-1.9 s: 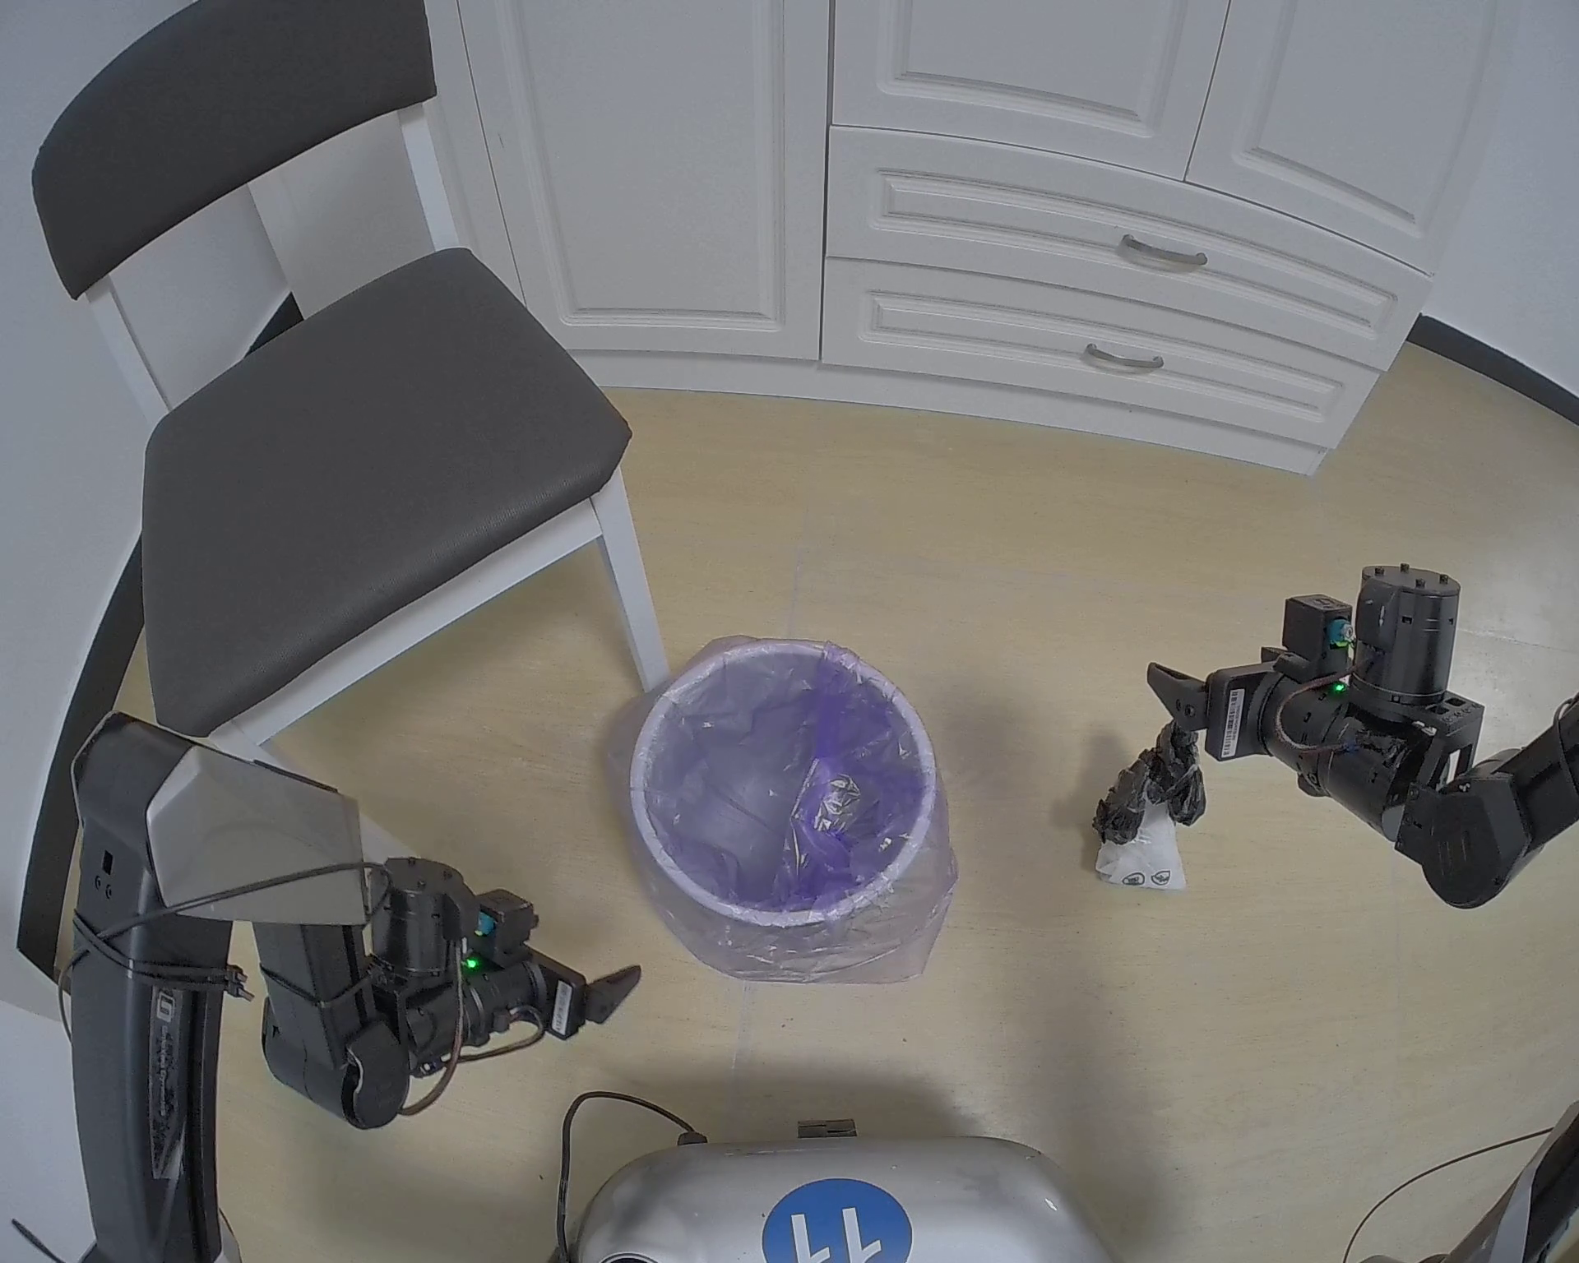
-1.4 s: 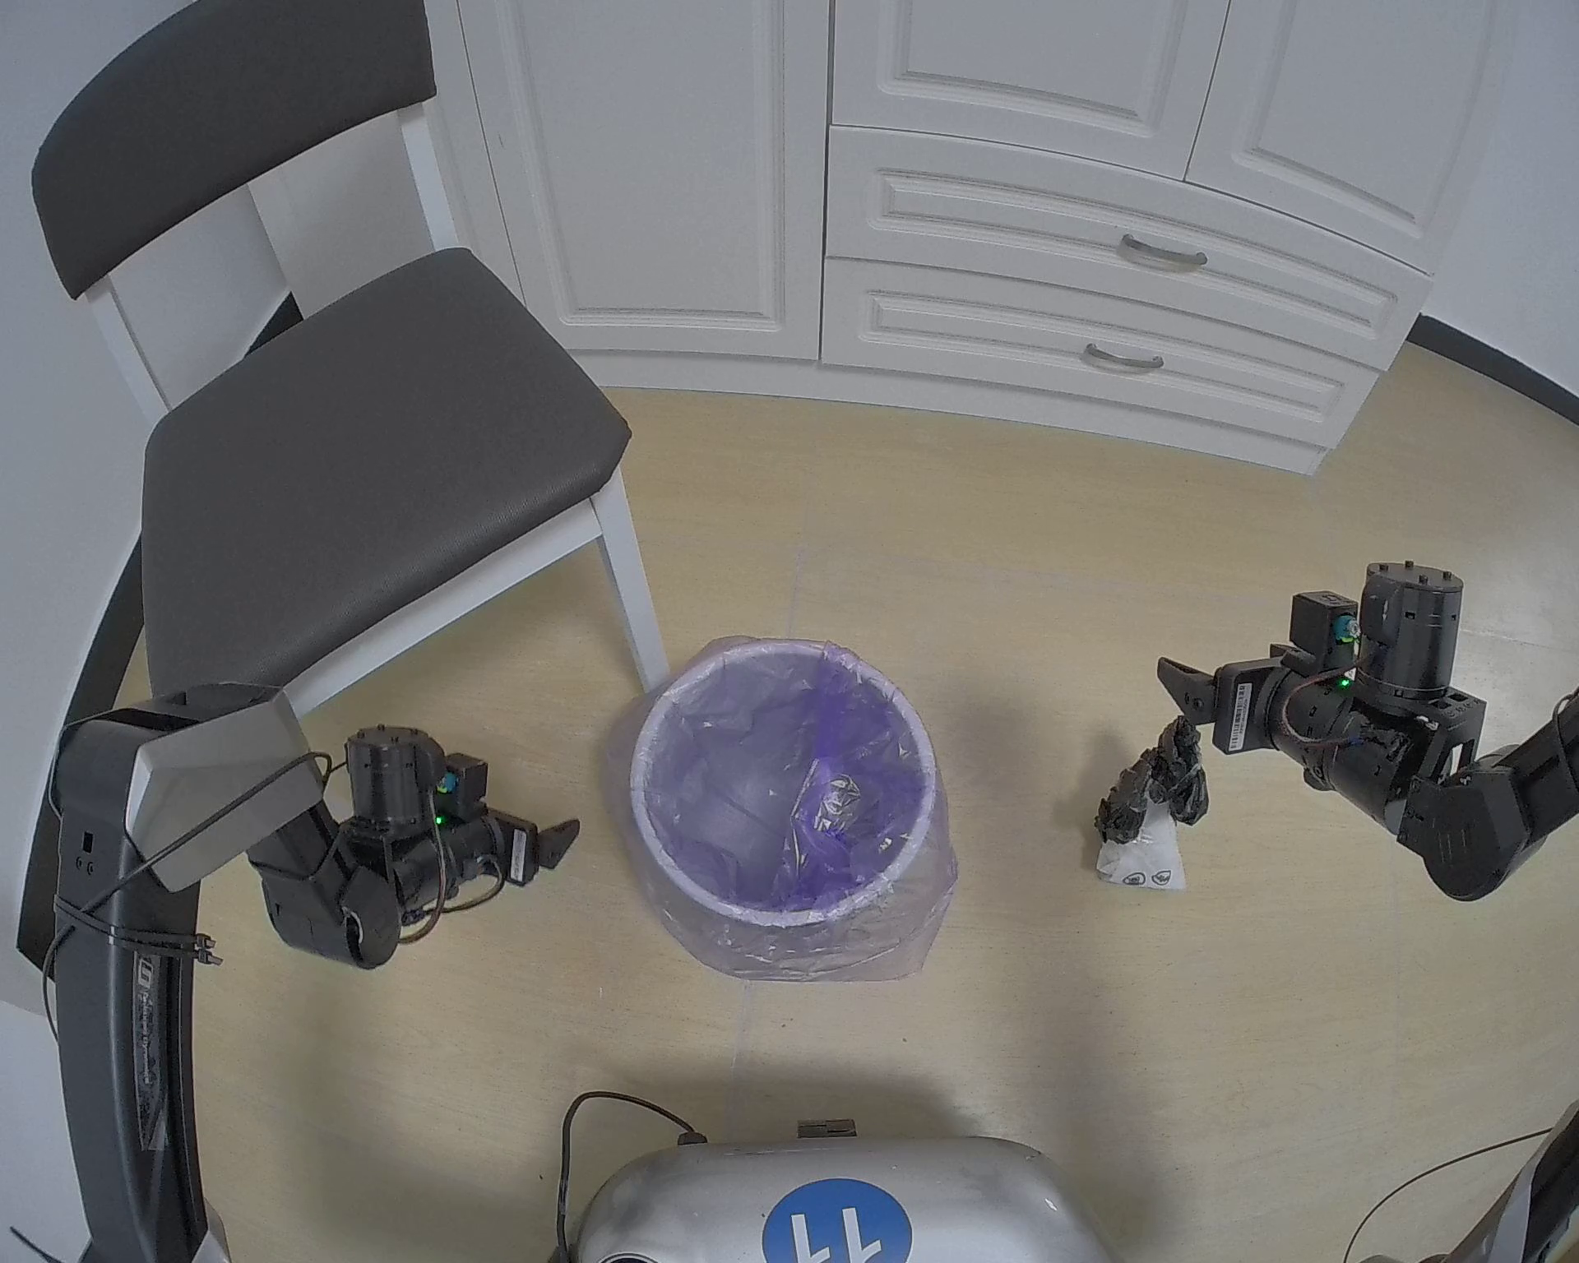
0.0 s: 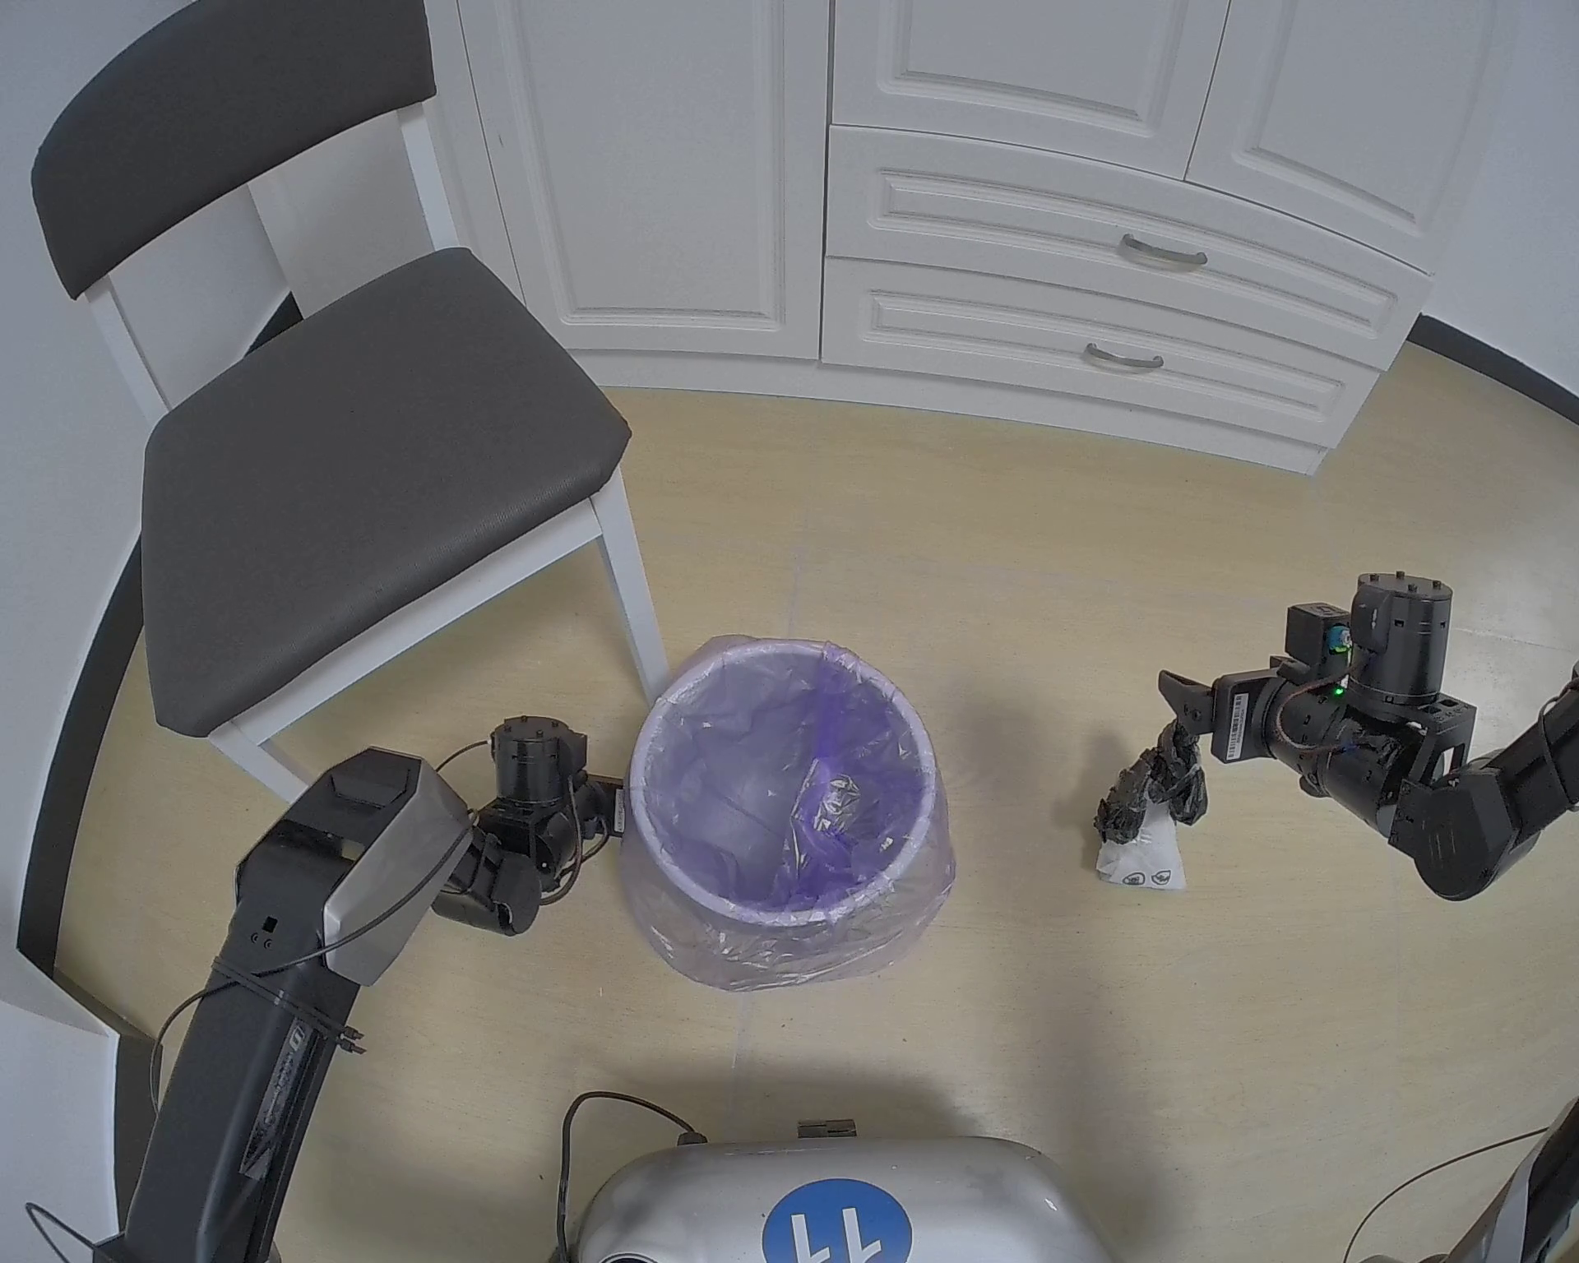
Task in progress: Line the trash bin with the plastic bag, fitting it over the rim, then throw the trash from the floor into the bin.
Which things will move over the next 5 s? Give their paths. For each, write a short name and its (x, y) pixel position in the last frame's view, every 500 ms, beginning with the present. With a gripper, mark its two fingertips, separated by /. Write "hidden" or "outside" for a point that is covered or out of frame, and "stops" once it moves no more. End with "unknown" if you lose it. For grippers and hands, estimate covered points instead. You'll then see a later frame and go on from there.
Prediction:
robot's left gripper: (553, 763)/(644, 777) (500, 807)/(594, 822) (475, 839)/(579, 866) (545, 801)/(645, 826) (537, 831)/(638, 856) (484, 885)/(592, 921) (444, 878)/(557, 923) (372, 855)/(488, 894) (336, 831)/(453, 863) (348, 826)/(467, 863) (383, 833)/(506, 883)
robot's right gripper: (1168, 681)/(1272, 666) (1171, 684)/(1275, 667) (1185, 693)/(1290, 671) (1188, 699)/(1293, 676) (1199, 692)/(1303, 671) (1196, 717)/(1297, 691) (1194, 734)/(1294, 727) (1308, 715)/(1415, 704) (1255, 642)/(1354, 678) (1186, 708)/(1269, 745) (1154, 759)/(1233, 792)

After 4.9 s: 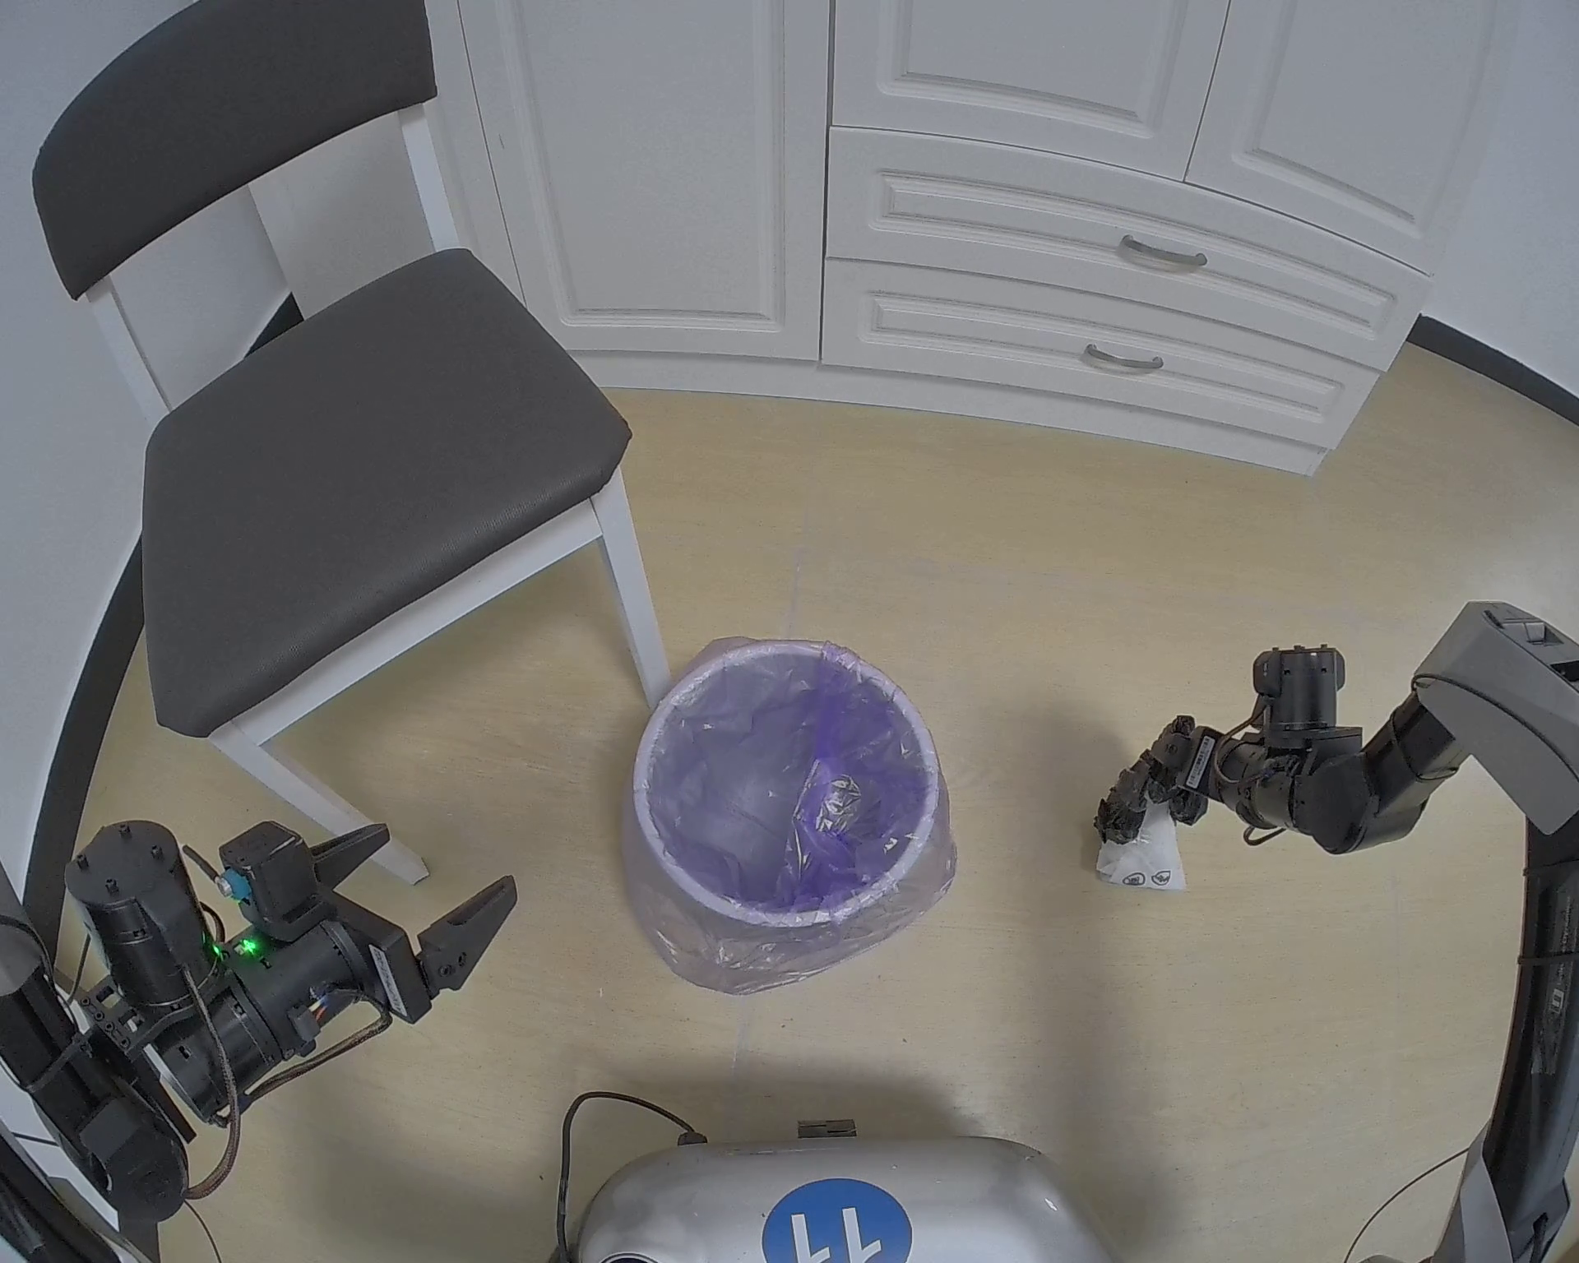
crumpled black and white plastic trash: (1150, 809) (1150, 809) (1150, 809) (1155, 807) (1180, 775) (1182, 656) (1084, 541) (980, 618) (873, 624) (812, 576) (809, 631)
robot's left gripper: (383, 834)/(505, 884) (376, 821)/(500, 876) (370, 810)/(495, 867) (393, 819)/(521, 882) (393, 818)/(523, 882) (379, 806)/(511, 871) (363, 788)/(498, 860) (336, 778)/(471, 847) (278, 738)/(412, 798) stops
robot's right gripper: (1161, 752)/(1241, 785) (1131, 771)/(1204, 812) (1127, 758)/(1193, 805) (1157, 788)/(1173, 800) (1178, 766)/(1183, 770) (1201, 644)/(1206, 649) (1051, 481)/(1057, 486) (977, 589)/(983, 594) (878, 602)/(885, 608) (793, 530)/(799, 536) (809, 652)/(815, 655)

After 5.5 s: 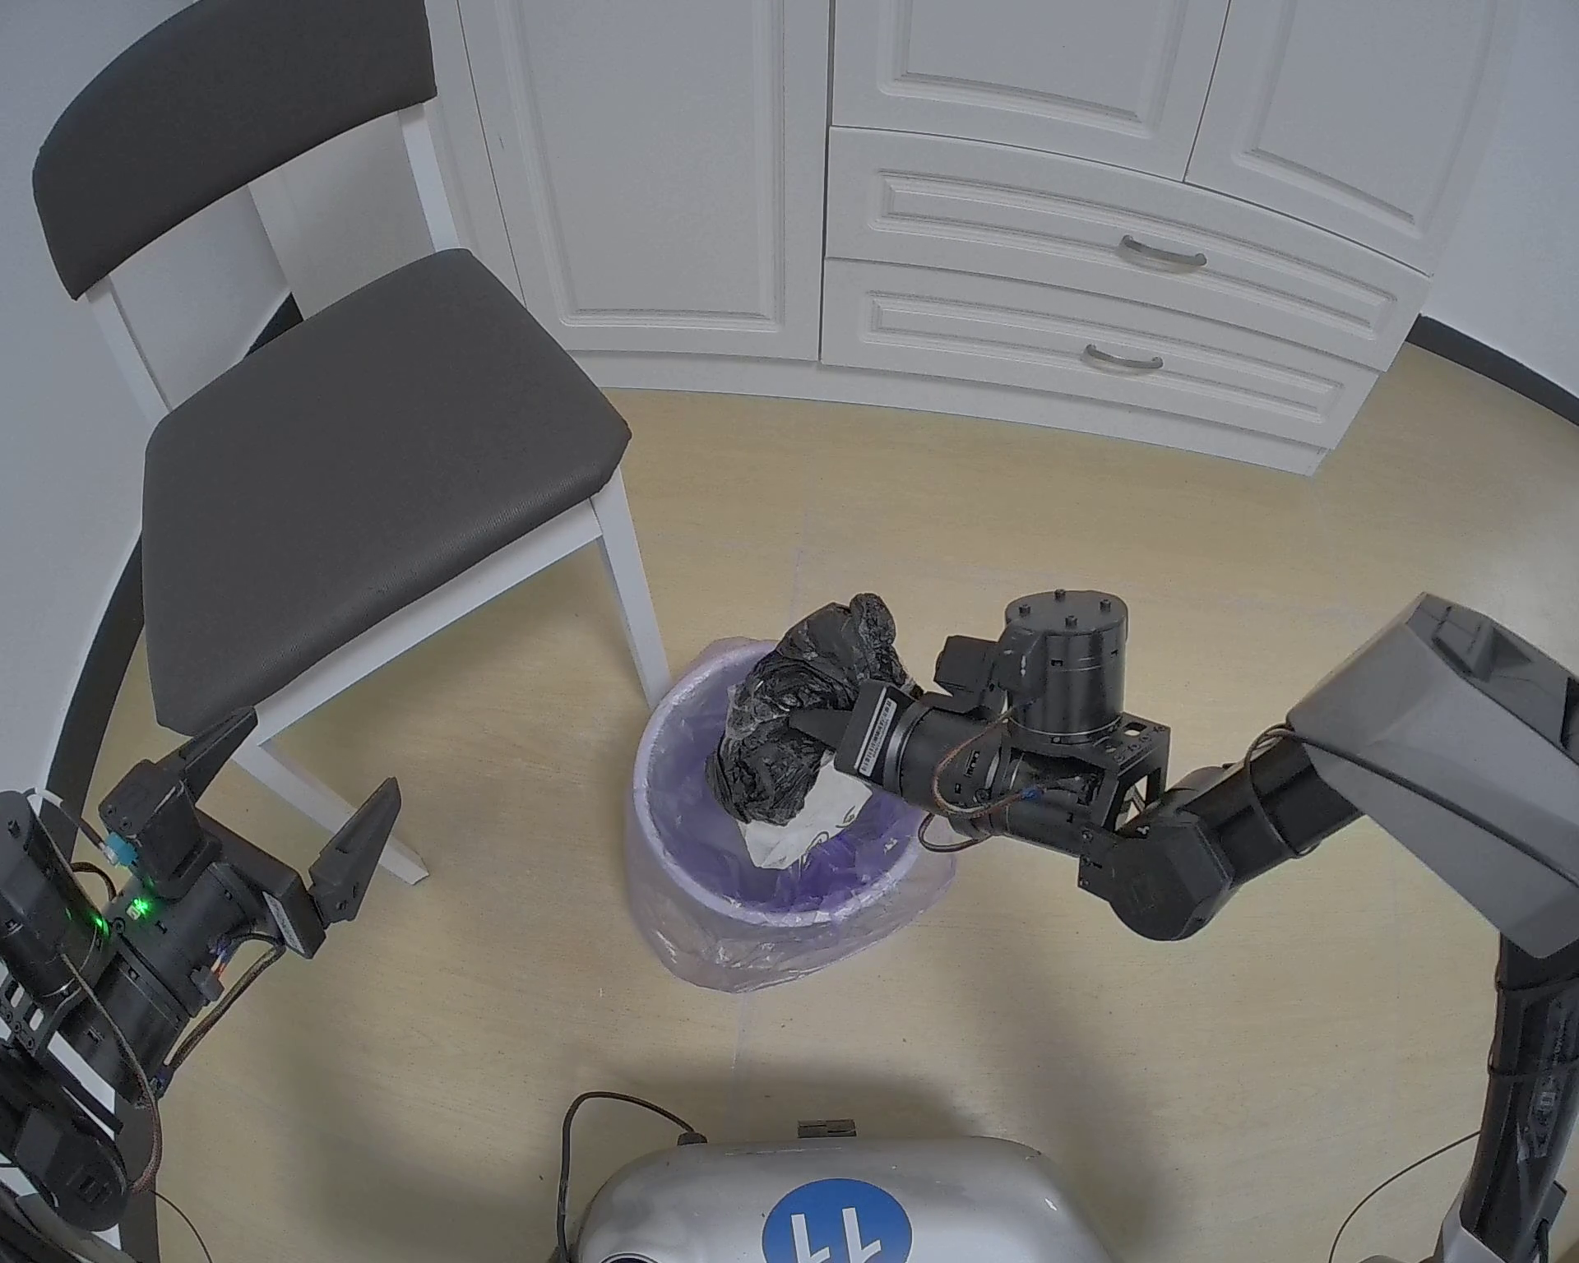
crumpled black and white plastic trash: (807, 728) (807, 762) (801, 776) (800, 780) (805, 788) (808, 795) (803, 801) (786, 798) stops
robot's right gripper: (799, 721)/(805, 725) (804, 756)/(810, 759) (799, 771)/(806, 773) (778, 759)/(786, 758) (794, 806)/(802, 805) (799, 783)/(807, 782) (787, 794)/(818, 790) (746, 791)/(857, 779) (739, 753)/(854, 743) (681, 759)/(803, 752) (626, 758)/(749, 768)

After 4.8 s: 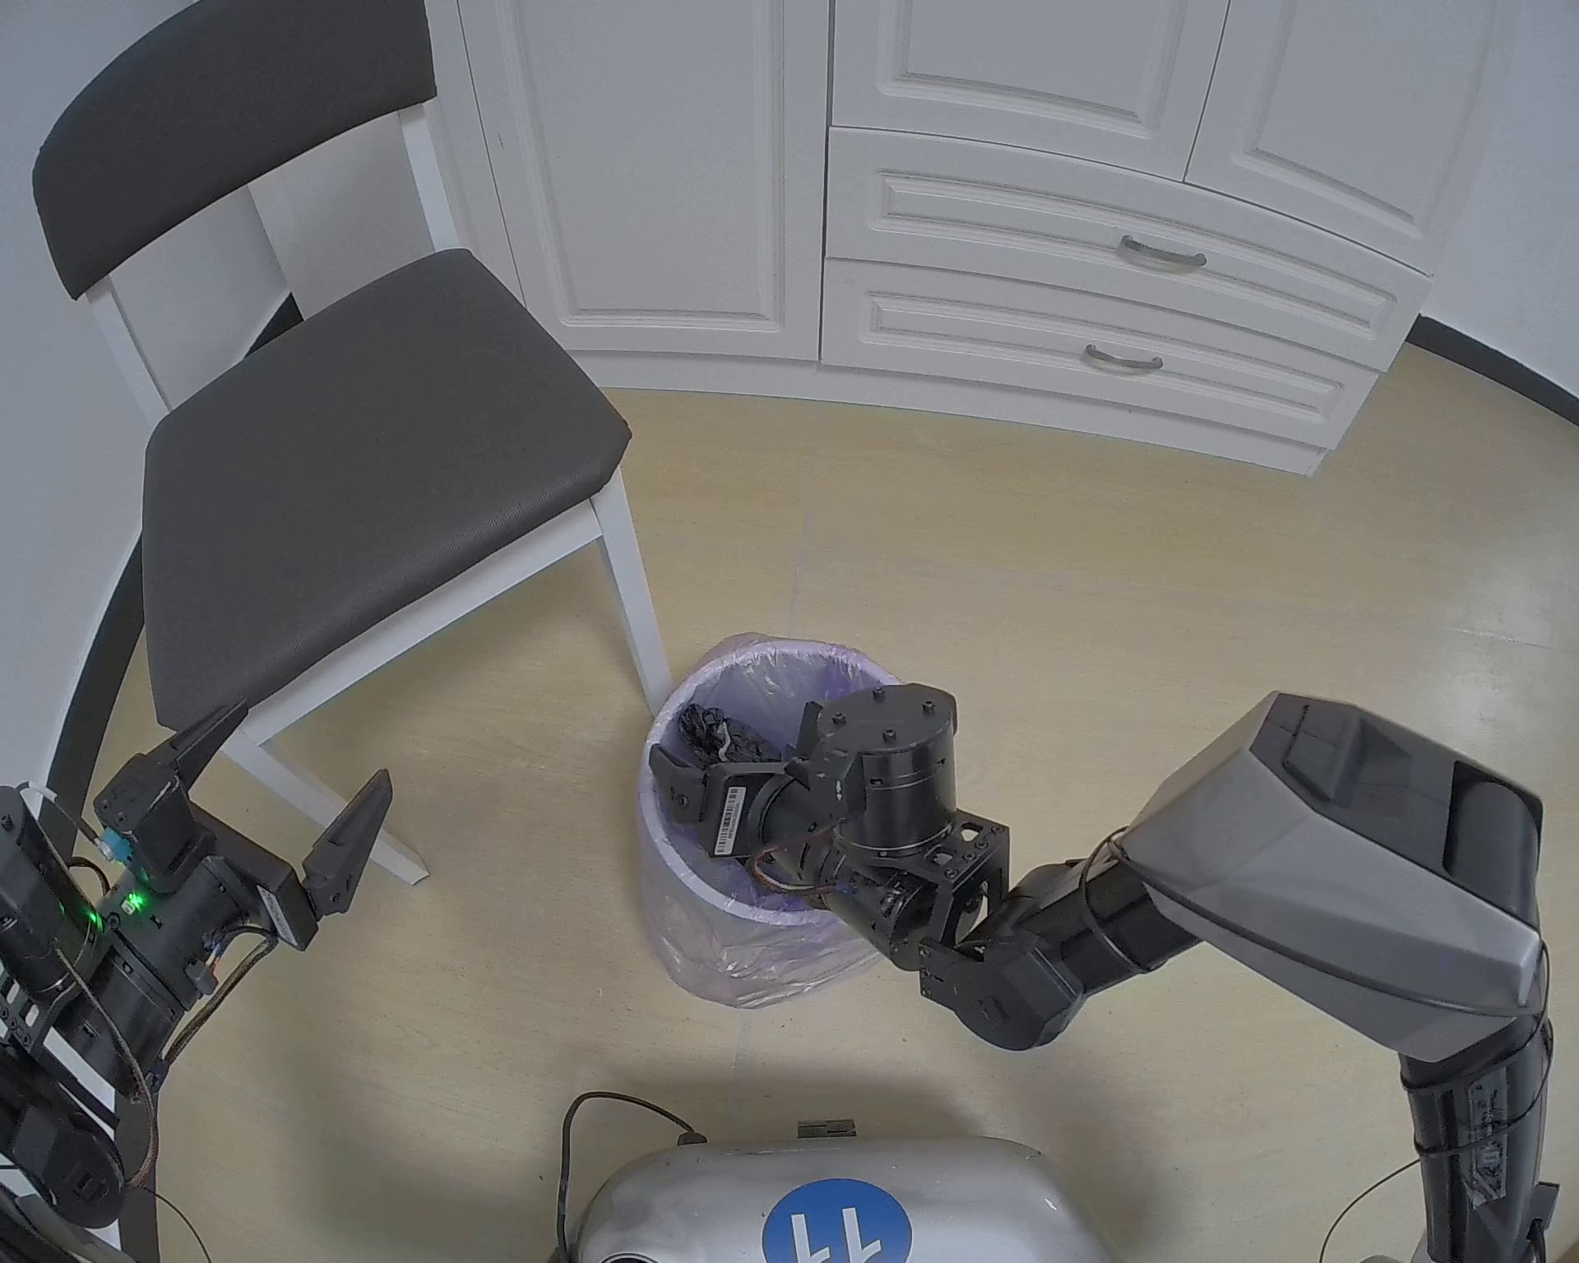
robot's left gripper: (242, 709)/(379, 778) (243, 711)/(381, 780) (243, 699)/(381, 766) (240, 687)/(377, 751) (251, 707)/(390, 778) (244, 718)/(374, 766) (189, 741)/(307, 769) (121, 778)/(233, 813) (11, 830)/(107, 859) outside/(8, 918) outside/(62, 1018)
robot's right gripper: (658, 755)/(784, 755) (613, 746)/(727, 771) (644, 730)/(741, 765) (686, 717)/(777, 754) (731, 670)/(847, 705) (1104, 669)/(1238, 668) (1478, 727)/(1568, 739) outside outside outside outside

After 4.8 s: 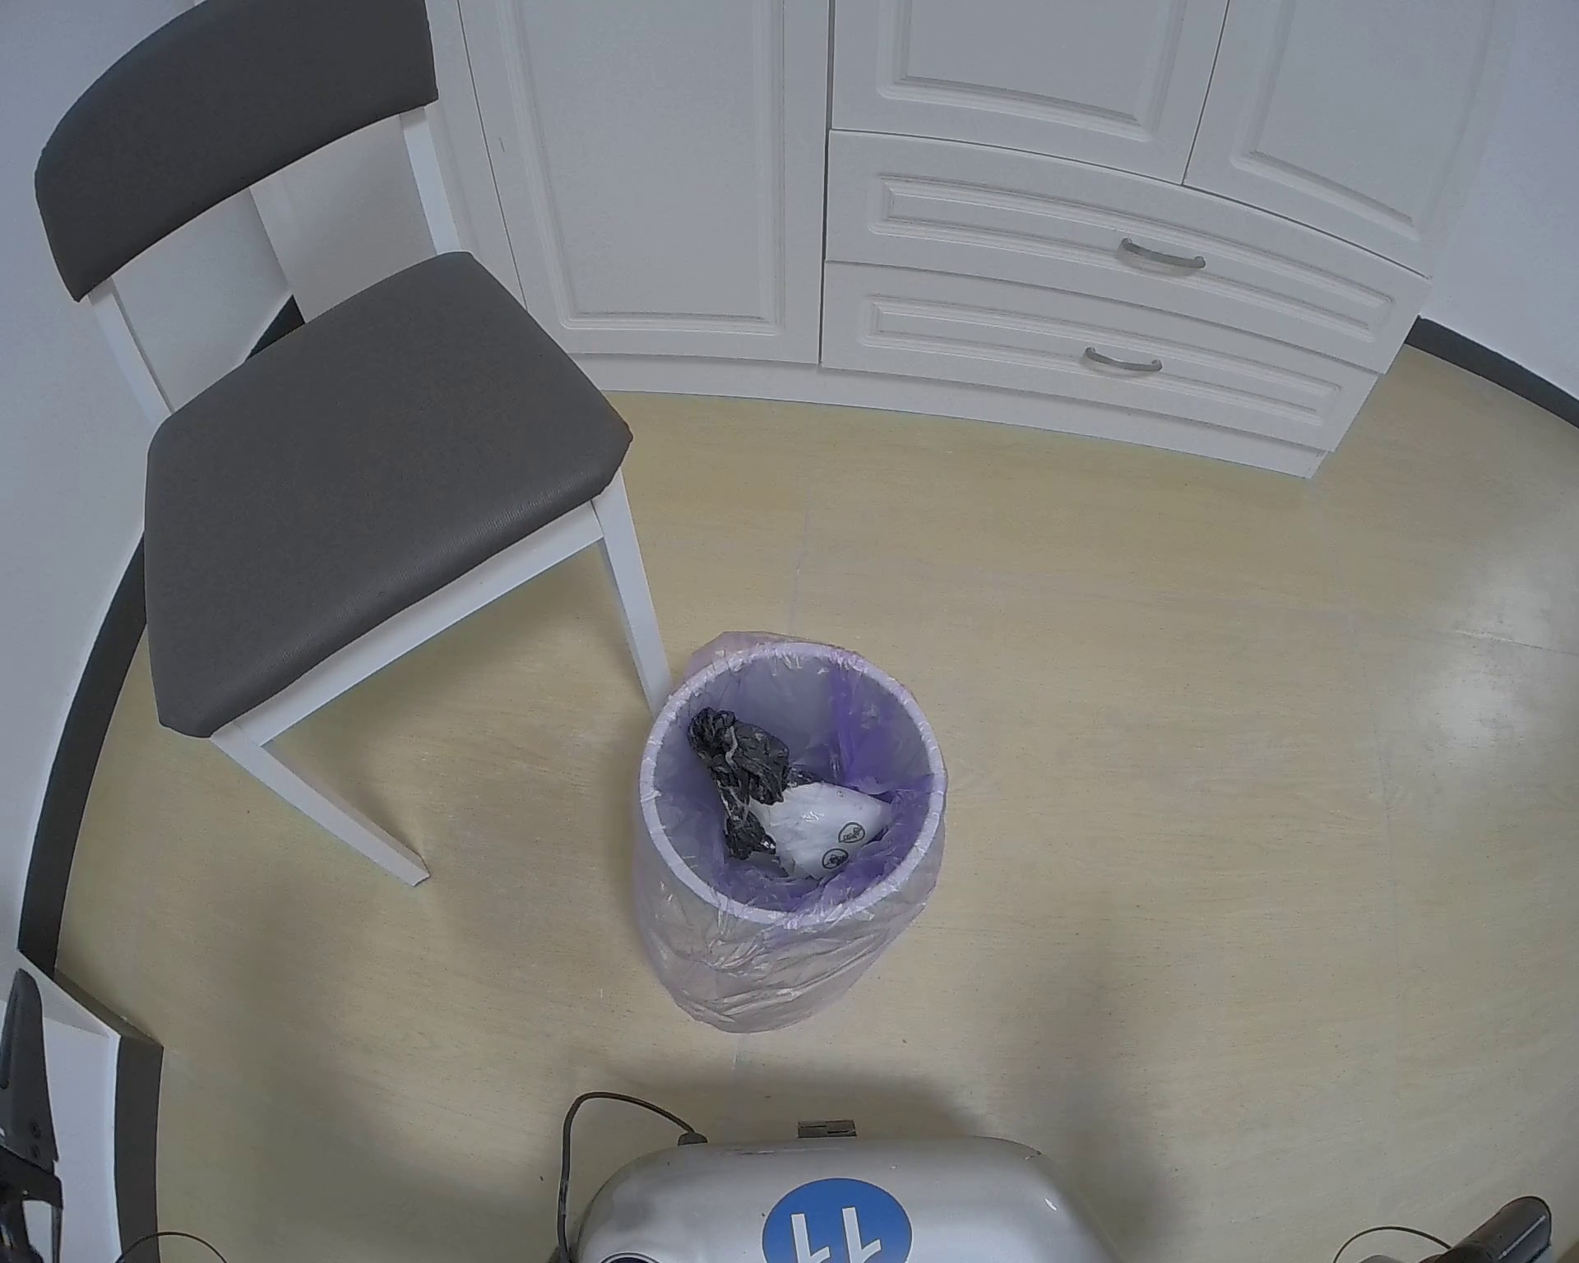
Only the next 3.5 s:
robot's left gripper: outside/(25, 972) outside/(94, 1044) (52, 1049)/(158, 1095) (64, 1057)/(176, 1110) stops
robot's right gripper: outside outside (1488, 1056)/(1572, 997) (1480, 1066)/(1563, 1001) (1464, 1086)/(1547, 1010) (1506, 1037)/(1563, 1013) (1465, 1085)/(1546, 1012) (1467, 1079)/(1553, 1019)

